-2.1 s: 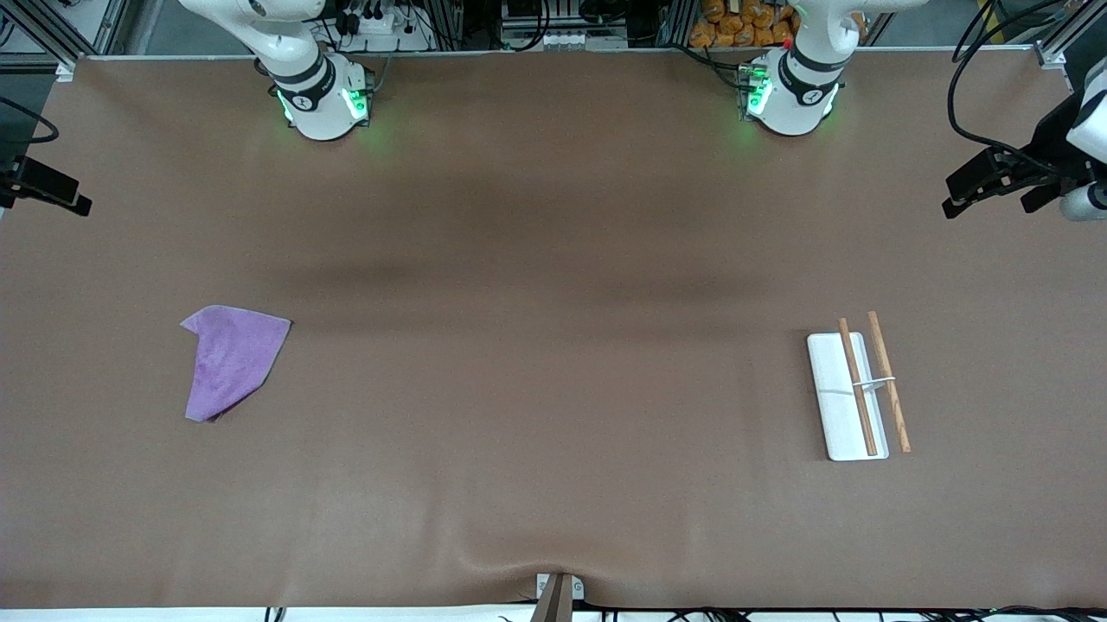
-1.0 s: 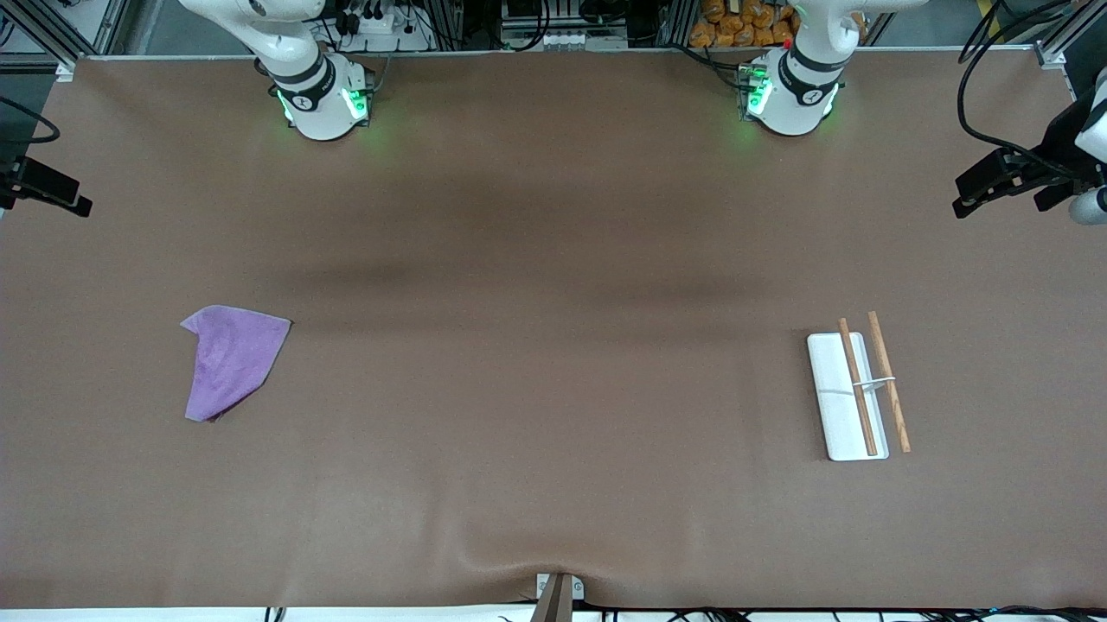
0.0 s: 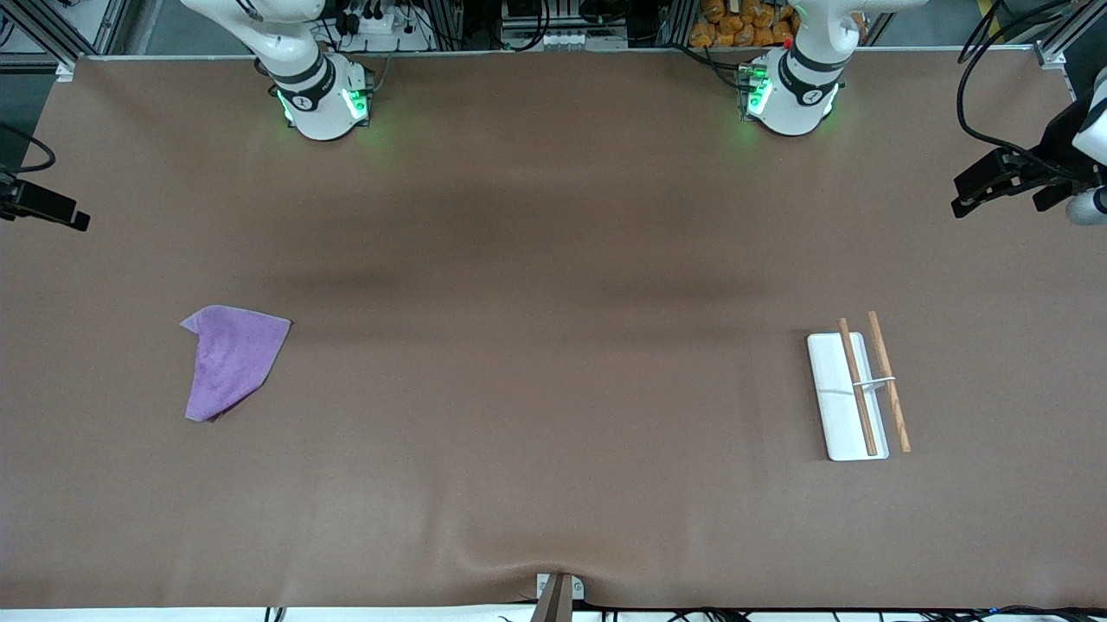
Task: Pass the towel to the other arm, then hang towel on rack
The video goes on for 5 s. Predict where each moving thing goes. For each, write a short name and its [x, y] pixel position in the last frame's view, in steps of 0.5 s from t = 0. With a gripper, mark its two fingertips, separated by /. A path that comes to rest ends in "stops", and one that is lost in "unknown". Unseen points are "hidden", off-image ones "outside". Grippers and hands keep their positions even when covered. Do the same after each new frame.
purple towel: [232, 358] [232, 358] [232, 358] [232, 358] [232, 358] [232, 358] [232, 359] [214, 364] [310, 378] [426, 334] [514, 285]
robot's left gripper: [958, 212]/[1032, 206] [952, 216]/[1026, 210] [938, 227]/[1011, 222] [921, 249]/[991, 245] [907, 263]/[975, 260] [891, 274]/[958, 272] [874, 276]/[940, 272] [862, 275]/[928, 270] [857, 276]/[923, 268] [826, 288]/[884, 275] [767, 320]/[814, 297]
robot's right gripper: [18, 214]/[85, 223] [69, 254]/[128, 263] [128, 320]/[179, 327] [168, 322]/[213, 328] [166, 331]/[208, 330] [192, 322]/[222, 321] [206, 325]/[207, 324] [183, 331]/[185, 330] [265, 342]/[266, 340] [394, 308]/[395, 305] [482, 257]/[482, 255]

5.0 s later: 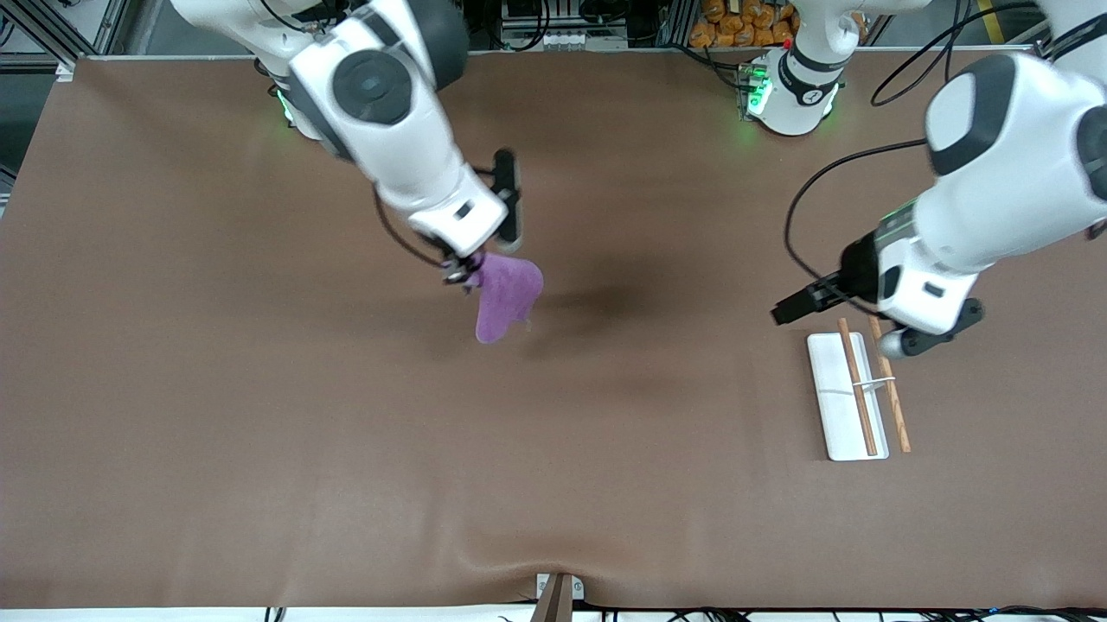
purple towel: [505, 292] [617, 195] [622, 218] [618, 239] [614, 252] [612, 257] [612, 257] [615, 260] [656, 284] [764, 324] [829, 340]
robot's left gripper: [774, 318]/[821, 295] [697, 331]/[738, 304] [674, 330]/[711, 295] [660, 326]/[694, 288] [637, 314]/[670, 281] [620, 301]/[646, 275] [611, 290]/[628, 275] [621, 287]/[622, 287] [684, 305]/[685, 304] [804, 326]/[805, 325] [868, 332]/[869, 331]
robot's right gripper: [474, 263]/[473, 261] [583, 181]/[582, 180] [602, 204]/[601, 202] [601, 217]/[600, 216] [602, 235]/[601, 234] [602, 236]/[601, 234] [602, 236]/[601, 234] [604, 237]/[604, 235] [605, 245]/[601, 231] [588, 278]/[581, 230] [499, 348]/[507, 293]

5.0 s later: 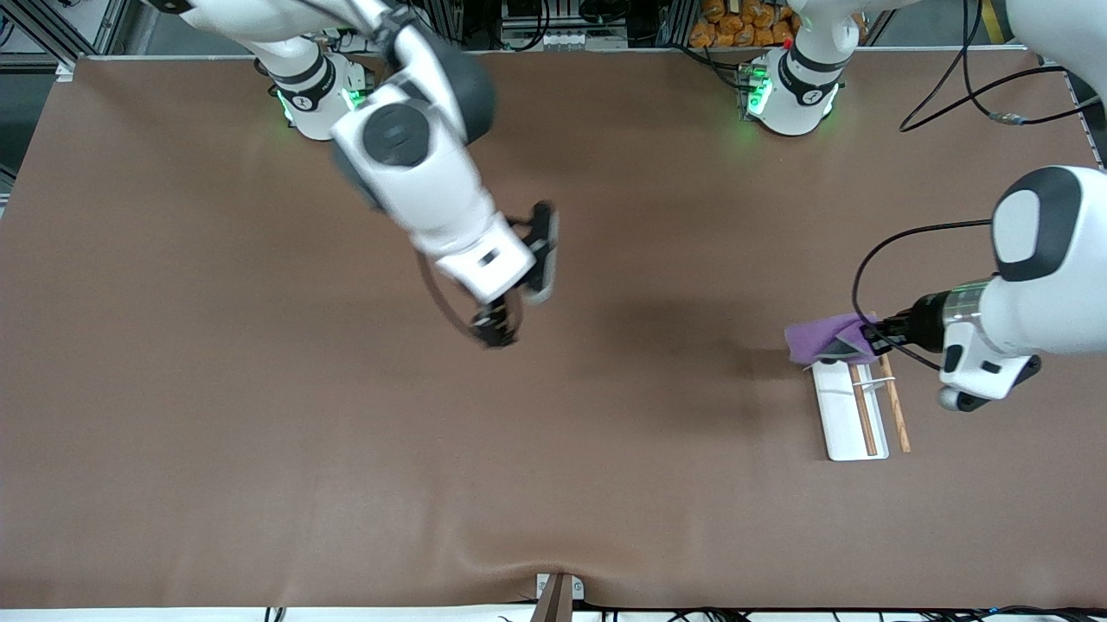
purple towel: [828, 340] [844, 334] [898, 315] [906, 340] [914, 365] [920, 384] [902, 390] [881, 396] [868, 397] stops
robot's left gripper: [864, 332]/[865, 332] [881, 331]/[882, 330] [941, 312]/[942, 311] [1016, 330]/[1018, 331] [953, 374]/[954, 374] [920, 382]/[921, 382] [896, 381]/[897, 381] [879, 379]/[881, 379] [867, 379]/[868, 379] [835, 386]/[846, 386] [818, 395]/[868, 393]
robot's right gripper: [510, 340]/[516, 286] [327, 418]/[362, 361] [163, 349]/[230, 311] [57, 244]/[142, 233] [18, 192]/[102, 195] [27, 194]/[101, 197] [21, 195]/[97, 196] [24, 198]/[101, 194] [14, 198]/[90, 196] [25, 202]/[99, 204] [20, 200]/[94, 204]

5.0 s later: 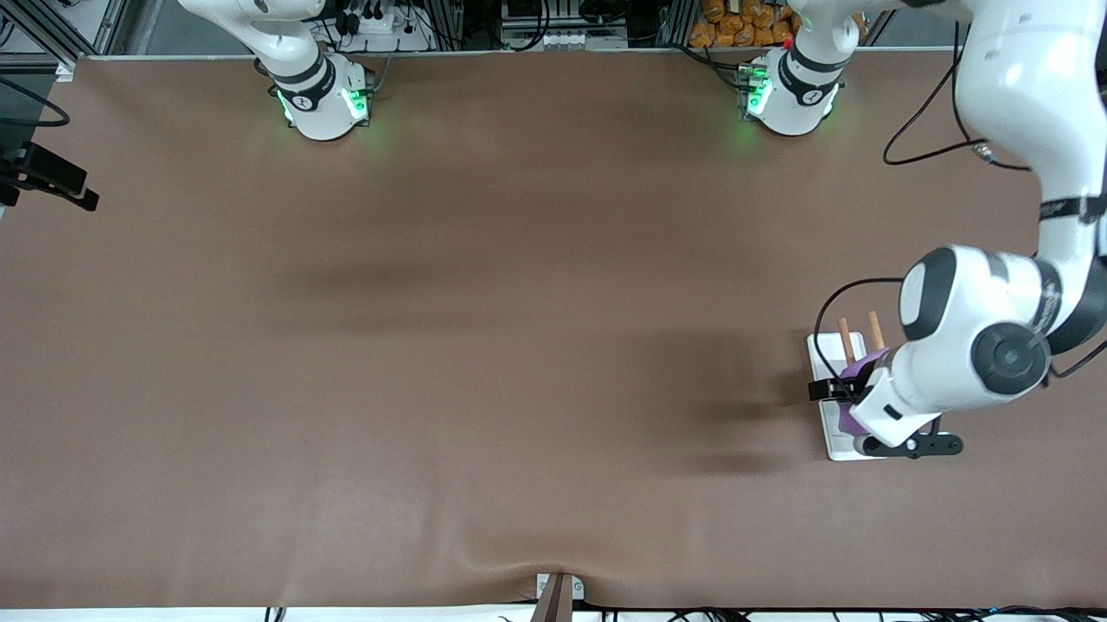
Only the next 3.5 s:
robot's left gripper: [818, 395]/[872, 393] [871, 368]/[937, 365] [891, 301]/[967, 297] [889, 267]/[969, 261] [910, 257]/[987, 249] [926, 243]/[1001, 232] [922, 218]/[993, 206] [920, 201]/[991, 191]
robot's right gripper: [19, 200]/[93, 204] [31, 201]/[105, 203] [38, 201]/[112, 203] [34, 201]/[108, 203] [60, 216]/[130, 218] [56, 213]/[127, 215] [50, 204]/[121, 207] [50, 204]/[122, 207]

